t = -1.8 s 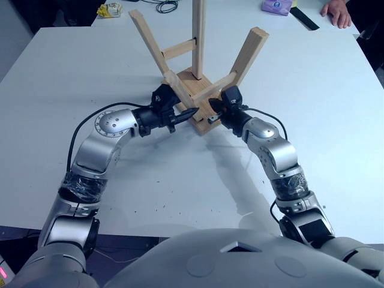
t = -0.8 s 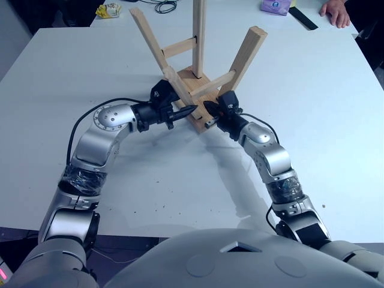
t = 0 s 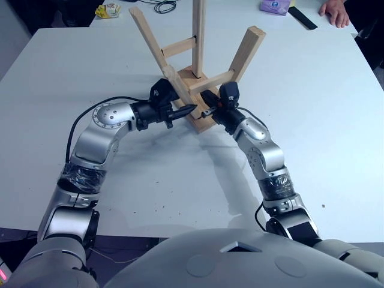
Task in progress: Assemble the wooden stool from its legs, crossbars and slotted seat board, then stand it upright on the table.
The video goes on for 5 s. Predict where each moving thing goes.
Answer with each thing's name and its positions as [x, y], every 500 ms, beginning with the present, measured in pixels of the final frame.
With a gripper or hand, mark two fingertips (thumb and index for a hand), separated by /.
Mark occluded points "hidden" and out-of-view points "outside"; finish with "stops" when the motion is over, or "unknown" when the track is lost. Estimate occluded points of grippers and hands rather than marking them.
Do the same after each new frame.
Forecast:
wooden stool: [199, 73] [194, 72] [188, 73] [184, 80] [181, 89] [181, 93] [182, 94] [184, 93] [188, 91] [191, 90] [194, 88]
left gripper: [197, 105]/[188, 90] [192, 104]/[183, 89] [182, 104]/[174, 89] [171, 114]/[164, 97] [165, 128]/[159, 109] [164, 131]/[159, 112] [165, 132]/[160, 113] [167, 131]/[162, 113] [171, 129]/[165, 111] [174, 127]/[169, 109] [177, 124]/[172, 107]
right gripper: [200, 92]/[203, 91] [212, 115]/[214, 113] [241, 74]/[242, 73] [226, 55]/[228, 54] [218, 77]/[219, 76] [214, 93]/[216, 91] [209, 68]/[210, 66] [196, 40]/[197, 38] [187, 68]/[188, 66] [177, 95]/[178, 94] [181, 102]/[182, 101]
human hand: [320, 15]/[332, 24] [317, 15]/[329, 24] [316, 14]/[328, 23] [316, 14]/[328, 23] [317, 14]/[329, 23] [319, 15]/[331, 24] [321, 15]/[333, 24] [323, 16]/[335, 25] [326, 17]/[338, 26] [329, 18]/[341, 27] [330, 18]/[341, 28]

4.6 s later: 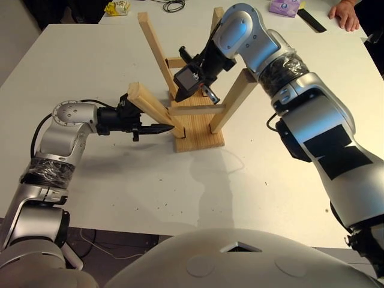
wooden stool: [191, 89] [194, 87] [196, 86] [199, 85] [203, 84] [206, 83] [208, 82] [209, 82] [210, 82] stops
left gripper: [175, 127]/[169, 109] [177, 124]/[172, 106] [179, 122]/[175, 105] [181, 121]/[177, 104] [184, 119]/[181, 102] [187, 118]/[183, 101] [188, 117]/[185, 100] [189, 116]/[186, 99] stops
right gripper: [175, 101]/[176, 100] [182, 102]/[183, 101] [185, 103]/[186, 101] [187, 102]/[188, 101] [190, 100]/[191, 99] [187, 94]/[188, 92] [190, 96]/[191, 95] [189, 95]/[190, 93] [186, 91]/[187, 90] [188, 86]/[189, 85] [197, 85]/[198, 84]

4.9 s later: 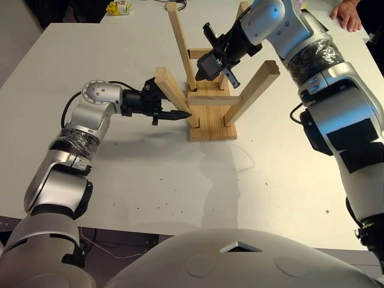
right gripper: [196, 80]/[197, 79] [203, 105]/[203, 104] [201, 95]/[202, 94] [201, 96]/[201, 94] [201, 98]/[202, 97] [206, 95]/[207, 94] [213, 90]/[214, 88] [220, 84]/[222, 82] [216, 76]/[218, 74] [204, 71]/[206, 70] [194, 84]/[197, 83]
human hand: [332, 19]/[344, 28] [332, 19]/[344, 28] [332, 19]/[344, 28] [332, 19]/[344, 28] [332, 19]/[344, 28] [330, 18]/[342, 28] [327, 17]/[339, 27] [325, 17]/[337, 26] stops

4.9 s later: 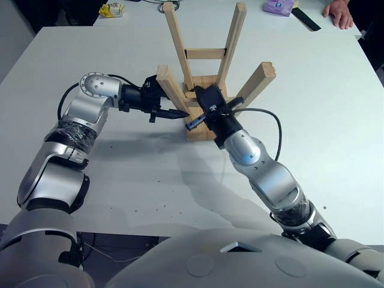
left gripper: [190, 115]/[187, 98] [190, 115]/[187, 98] [190, 115]/[188, 98] [191, 115]/[188, 98] [191, 115]/[189, 98] [191, 114]/[189, 98] [183, 141]/[182, 126] [170, 124]/[158, 111] [152, 48]/[125, 42] [163, 0]/[133, 0] outside
right gripper: [194, 87]/[197, 86] [194, 73]/[196, 71] [193, 59]/[196, 57] [195, 87]/[198, 85] [196, 94]/[198, 93] [196, 93]/[198, 92] [200, 93]/[202, 92] [225, 54]/[228, 53] [258, 12]/[262, 10] [264, 11]/[268, 10] outside

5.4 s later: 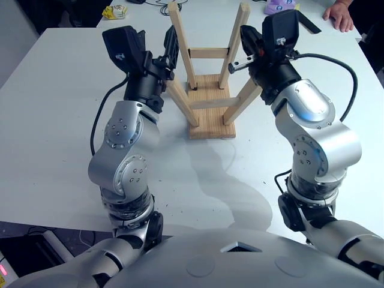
wooden stool: [212, 80] [210, 78] [209, 77] [209, 77] [208, 79] [203, 94] [197, 101] [190, 105] [147, 110] [126, 112] [126, 112]
left gripper: [173, 25]/[144, 30] outside outside [181, 125]/[166, 122] [184, 126]/[171, 122] [187, 146]/[173, 141] [210, 156]/[195, 149] [237, 162]/[221, 152] [230, 158]/[213, 147] [166, 79]/[139, 71] [74, 39]/[51, 37]
right gripper: [241, 26]/[244, 25] outside outside [239, 127]/[240, 125] [234, 129]/[235, 127] [236, 136]/[238, 134] [235, 133]/[237, 131] [232, 126]/[234, 124] [237, 119]/[239, 117] [219, 94]/[220, 92] [195, 82]/[196, 80]
human hand: [325, 19]/[337, 29] [322, 16]/[334, 25] stops

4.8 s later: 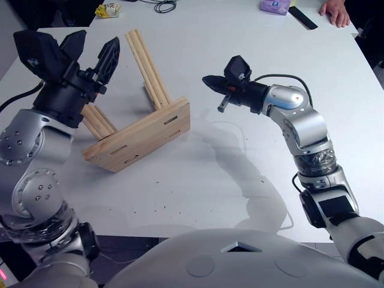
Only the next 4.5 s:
wooden stool: [127, 112] [126, 112] [128, 112] [151, 117] [179, 113] [164, 100] [149, 87] [138, 79] [145, 91] [149, 98]
left gripper: [118, 37]/[85, 30] [10, 43]/[0, 48] [81, 119]/[62, 129] [115, 119]/[100, 119] [142, 112]/[130, 104] [139, 94]/[122, 87] [136, 76]/[114, 70] [136, 72]/[111, 66] [144, 120]/[124, 113] [155, 151]/[138, 141]
right gripper: [202, 80]/[203, 77] [183, 85]/[184, 83] [169, 96]/[171, 94] [189, 110]/[190, 108] [211, 119]/[212, 116] [217, 95]/[221, 89] [223, 71]/[229, 62] [227, 56]/[236, 42] [226, 77]/[241, 51] [228, 82]/[247, 49]

